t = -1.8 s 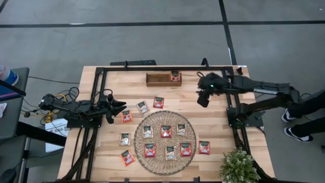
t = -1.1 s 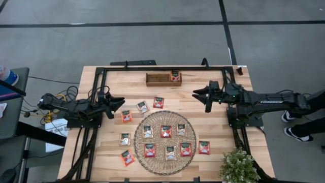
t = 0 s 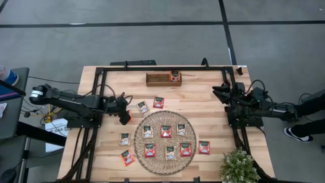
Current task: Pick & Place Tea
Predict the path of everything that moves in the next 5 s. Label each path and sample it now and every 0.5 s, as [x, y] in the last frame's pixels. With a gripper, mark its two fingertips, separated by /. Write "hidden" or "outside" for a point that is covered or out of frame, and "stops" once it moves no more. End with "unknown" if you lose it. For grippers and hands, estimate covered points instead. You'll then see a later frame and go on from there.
orange tea packet: [126, 116] [126, 116] [126, 116] [126, 116] [126, 116] [127, 116] [137, 117] [137, 117] [137, 117] [136, 116] [134, 113]
robot's left gripper: [126, 110]/[128, 113] [125, 110]/[128, 113] [125, 111]/[128, 114] [125, 108]/[127, 112] [125, 109]/[127, 113] [123, 112]/[125, 116] [131, 110]/[131, 111] [132, 112]/[132, 112] [131, 110]/[134, 113] [131, 114]/[133, 116] [129, 110]/[129, 110]

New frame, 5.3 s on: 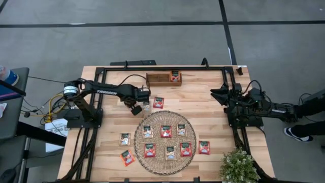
robot's left gripper: [130, 102]/[130, 102] [139, 86]/[139, 86] [164, 77]/[164, 77] [167, 80]/[167, 80] stops
robot's right gripper: [211, 94]/[210, 91] [209, 94]/[208, 91] [197, 92]/[198, 90] [183, 82]/[185, 79] [172, 81]/[174, 75] [172, 83]/[173, 77] [171, 82]/[173, 76] [171, 85]/[172, 79] [167, 84]/[168, 79] [169, 83]/[169, 80] [169, 81]/[169, 81]

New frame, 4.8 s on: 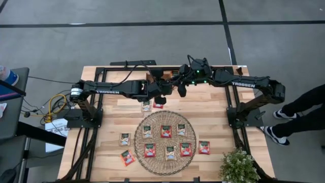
orange tea packet: [172, 82] [172, 81] [170, 78] [171, 80] [171, 80] [172, 80] [172, 80] [171, 80] [171, 79] [172, 75] [173, 74]
robot's left gripper: [167, 81]/[167, 81] [166, 80]/[166, 80] [163, 77]/[163, 77] [164, 78]/[164, 78] [165, 79]/[165, 79] [166, 80]/[166, 80] [166, 80]/[166, 80] [166, 80]/[166, 80] [163, 75]/[163, 75] [148, 79]/[148, 79] [145, 87]/[145, 87]
robot's right gripper: [169, 82]/[169, 80] [169, 80]/[169, 80] [172, 73]/[172, 73] [172, 78]/[172, 76] [171, 80]/[172, 75] [167, 84]/[167, 79] [167, 81]/[167, 78] [167, 80]/[167, 80] [168, 78]/[168, 78] [173, 67]/[173, 67] [170, 70]/[170, 70]

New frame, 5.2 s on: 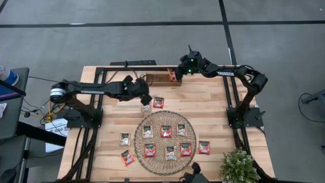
robot's left gripper: [144, 87]/[144, 87] [145, 87]/[145, 87] [144, 90]/[144, 90] [144, 90]/[144, 90] [145, 91]/[145, 91] stops
robot's right gripper: [173, 69]/[173, 69] [174, 69]/[174, 69] [174, 71]/[174, 71] [174, 71]/[174, 71] [172, 71]/[172, 71] [174, 73]/[174, 73] [173, 72]/[173, 72] [173, 72]/[174, 71] [173, 73]/[175, 71] [179, 79]/[181, 77] [184, 99]/[184, 96]

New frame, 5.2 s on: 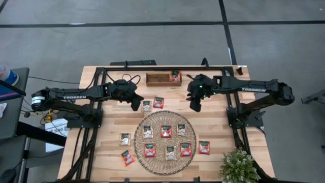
robot's left gripper: [144, 98]/[144, 98] [142, 107]/[142, 107] [132, 124]/[132, 124] [127, 148]/[127, 148] [121, 154]/[121, 154] [121, 150]/[124, 153] [121, 152]/[125, 156] [122, 152]/[125, 156] [123, 153]/[123, 154] stops
robot's right gripper: [186, 99]/[187, 96] [197, 94]/[198, 91] [210, 91]/[210, 89] [213, 91]/[213, 89] stops

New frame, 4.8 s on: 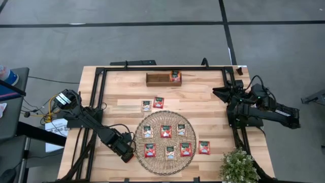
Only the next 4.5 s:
robot's left gripper: [123, 153]/[123, 153] [122, 153]/[123, 154] [123, 154]/[125, 156] [125, 154]/[128, 157] [123, 153]/[125, 154] [122, 152]/[122, 152] [117, 148]/[117, 148] [123, 137]/[123, 137] [144, 105]/[144, 105] [161, 89]/[161, 89]
robot's right gripper: [212, 92]/[212, 89] [212, 92]/[212, 89] [212, 92]/[212, 89] [212, 92]/[212, 89] [212, 92]/[212, 89] [212, 92]/[212, 89] [212, 92]/[212, 89] [212, 91]/[212, 89] [195, 98]/[195, 96] [181, 100]/[180, 95]

